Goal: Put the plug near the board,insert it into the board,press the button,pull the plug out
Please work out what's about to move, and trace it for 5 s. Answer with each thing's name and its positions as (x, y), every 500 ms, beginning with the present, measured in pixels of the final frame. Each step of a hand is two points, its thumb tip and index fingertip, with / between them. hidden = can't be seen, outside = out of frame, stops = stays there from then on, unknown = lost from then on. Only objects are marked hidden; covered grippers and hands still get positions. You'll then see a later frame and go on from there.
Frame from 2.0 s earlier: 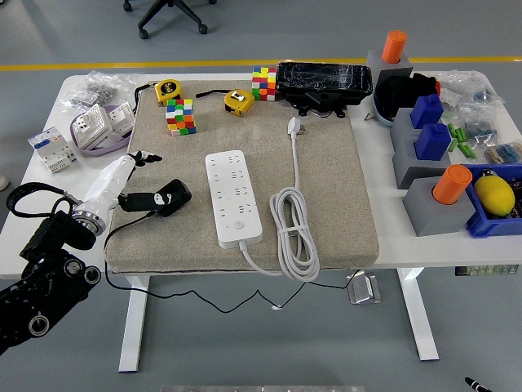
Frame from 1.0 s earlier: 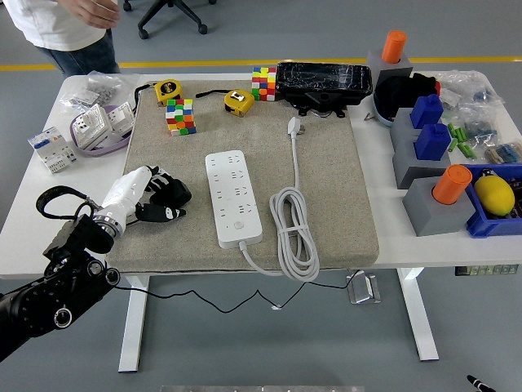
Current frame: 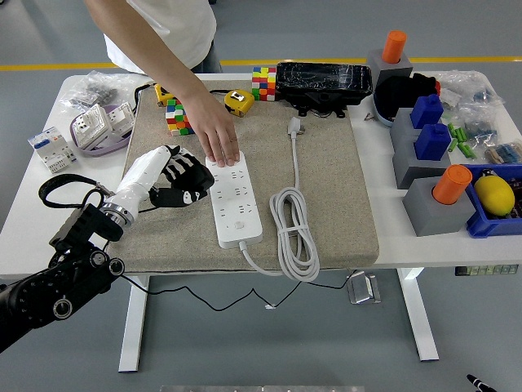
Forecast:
black power adapter plug: (195, 181) (208, 189) (207, 191) (204, 194) (201, 196) (201, 196) (201, 195) (203, 194) (207, 192) (211, 191) (213, 192)
left robot hand: (206, 194)/(194, 161) (218, 201)/(210, 168) (218, 203)/(210, 171) (214, 207)/(206, 172) (214, 207)/(211, 160) (214, 196)/(199, 147) (213, 207)/(194, 170) (226, 217)/(206, 183) (238, 213)/(218, 178) (253, 211)/(235, 174) (266, 211)/(250, 175)
human hand on the left: (231, 135)/(238, 160) (236, 135)/(239, 160) (237, 135)/(239, 160) (238, 135)/(239, 160) (238, 135)/(239, 160) (238, 135)/(239, 160) (238, 135)/(239, 160) (239, 136)/(240, 160) stops

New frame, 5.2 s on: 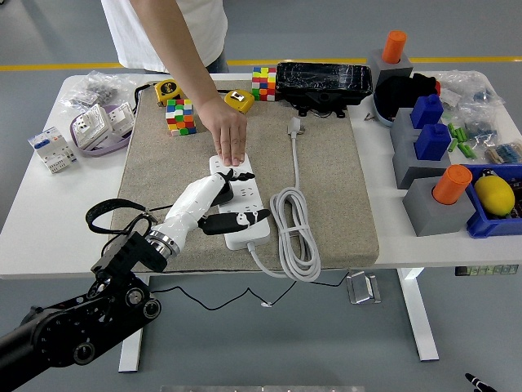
left robot hand: (270, 212)/(254, 176) (278, 212)/(264, 176) (284, 219)/(270, 186) (270, 246)/(267, 213) (243, 265)/(253, 223) (238, 269)/(249, 227) (246, 252)/(255, 215) (252, 202)/(252, 181) (238, 171)/(229, 161) (240, 173)/(231, 165) (247, 212)/(249, 191)
human hand on the left: (243, 136)/(242, 162) (243, 137)/(242, 162) (245, 142)/(242, 162) (253, 150)/(242, 162) stops
human hand on the right: outside outside (277, 40)/(285, 47) (321, 74)/(337, 83) (320, 81)/(334, 90) stops

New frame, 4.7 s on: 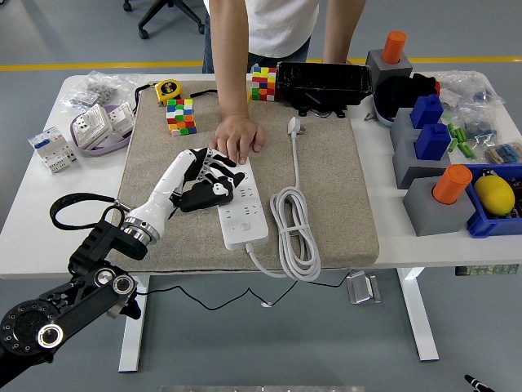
black power adapter plug: (212, 192) (212, 192) (212, 192) (212, 192) (212, 192) (212, 192) (212, 192) (212, 192) (214, 190) (214, 181) (188, 183)
left robot hand: (244, 175)/(236, 165) (249, 236)/(258, 208) (237, 257)/(247, 223) (234, 261)/(246, 226) (250, 226)/(254, 194) (241, 190)/(235, 169) (238, 199)/(230, 162) (233, 206)/(225, 171) (230, 202)/(219, 175) (231, 194)/(219, 164) (206, 194)/(192, 164)

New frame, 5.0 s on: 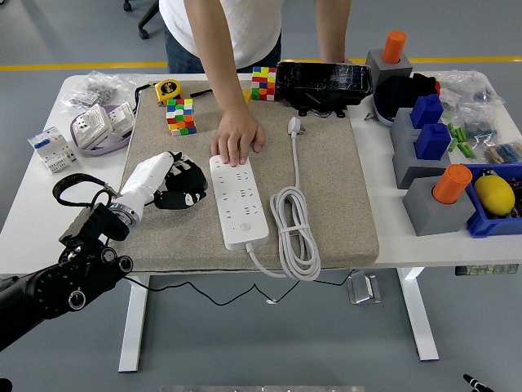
black power adapter plug: (188, 183) (183, 194) stops
left robot hand: (206, 194)/(192, 164) (200, 203)/(189, 175) (208, 189)/(194, 162) (172, 146)/(154, 129) (122, 134)/(111, 129) (123, 139)/(113, 135) (124, 152)/(117, 148) (125, 163)/(118, 160) (127, 167)/(120, 164) (122, 152)/(117, 150) (124, 149)/(117, 146)
human hand on the left: (257, 152)/(242, 163) (183, 13)/(176, 22) outside outside outside outside outside outside outside outside outside
human hand on the right: (320, 81)/(334, 91) (320, 77)/(336, 87) (209, 58)/(216, 65) (92, 47)/(99, 51) outside outside outside outside outside outside outside

